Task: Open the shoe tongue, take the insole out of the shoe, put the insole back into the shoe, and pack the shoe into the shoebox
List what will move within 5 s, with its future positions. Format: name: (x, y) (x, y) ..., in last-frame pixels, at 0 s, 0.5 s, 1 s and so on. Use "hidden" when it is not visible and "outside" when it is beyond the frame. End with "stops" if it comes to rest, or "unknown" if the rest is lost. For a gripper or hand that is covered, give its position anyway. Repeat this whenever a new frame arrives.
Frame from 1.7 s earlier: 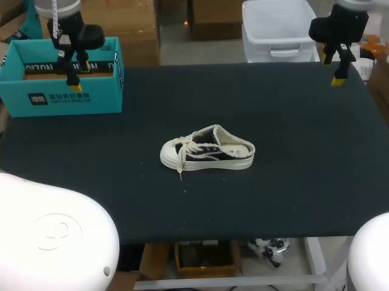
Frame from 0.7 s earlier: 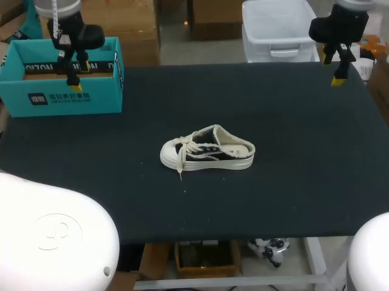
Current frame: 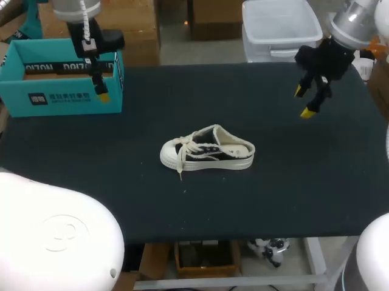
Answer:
robot's left gripper: (102, 88) (114, 94) (120, 96) (143, 108) (153, 114) (155, 116) (158, 117) (159, 119) (162, 119) (168, 118) (191, 120)
robot's right gripper: (303, 104) (293, 122) (289, 125) (262, 135) (257, 144) (253, 152) (247, 153) (246, 155) (242, 156) stops

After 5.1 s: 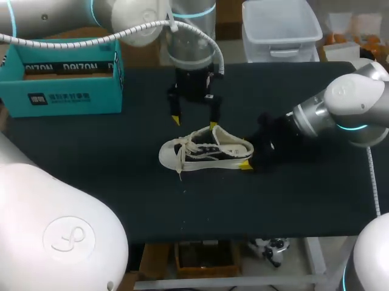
robot's left gripper: (195, 120) (206, 124) (211, 131) (211, 135) (208, 135) (197, 129) (178, 126) (173, 132) (174, 131) (179, 120) (186, 115)

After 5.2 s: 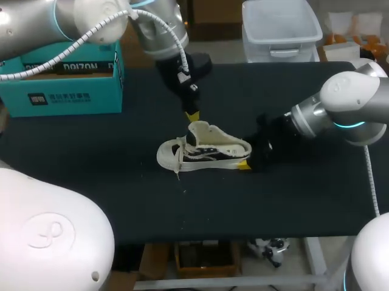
robot's left gripper: (193, 115) (201, 117) (202, 117) (211, 119) (212, 133) (212, 142) (210, 150) (213, 156) (210, 159) stops

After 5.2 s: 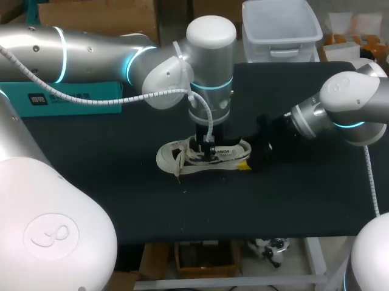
white and blue insole: (206, 155) (206, 155) (206, 155) (206, 154) (206, 153) (206, 152) (207, 152) (208, 149) (209, 149) (211, 147) (215, 144)
robot's left gripper: (209, 160) (209, 160) (208, 158) (208, 155) (209, 150) (211, 147) (212, 147) (220, 142) (221, 141) (222, 137) (222, 137)

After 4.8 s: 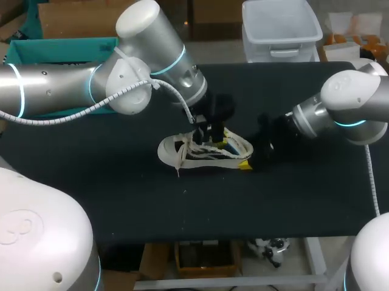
white and blue insole: (213, 146) (220, 141) (226, 137) (235, 130) (245, 121) (242, 118) (224, 119) (197, 126) (169, 134) (158, 138) (156, 141)
robot's left gripper: (224, 138) (223, 135) (227, 129) (233, 118) (244, 112) (240, 108) (222, 109) (186, 115) (162, 125) (153, 131) (150, 134)
robot's right gripper: (242, 156) (242, 156) (241, 156) (241, 156) (242, 156) (244, 156) (251, 143) (238, 125) (221, 124) (210, 130) (208, 132)

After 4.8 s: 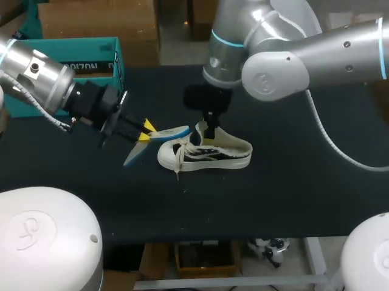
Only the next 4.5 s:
black and white canvas shoe: (204, 150) (204, 150) (205, 150) (206, 151) (203, 157) (203, 163) stops
white and blue insole: (155, 140) (158, 141) (168, 135) (179, 129) (186, 123) (186, 122) (184, 124) (178, 131) (175, 138) (178, 143)
robot's left gripper: (150, 133) (154, 133) (161, 130) (176, 118) (185, 111) (184, 109) (182, 110) (172, 118) (171, 124) (174, 131)
robot's right gripper: (207, 130) (209, 133) (212, 132) (218, 134) (214, 142) (215, 152) (221, 154) (239, 153) (239, 157) (245, 156)

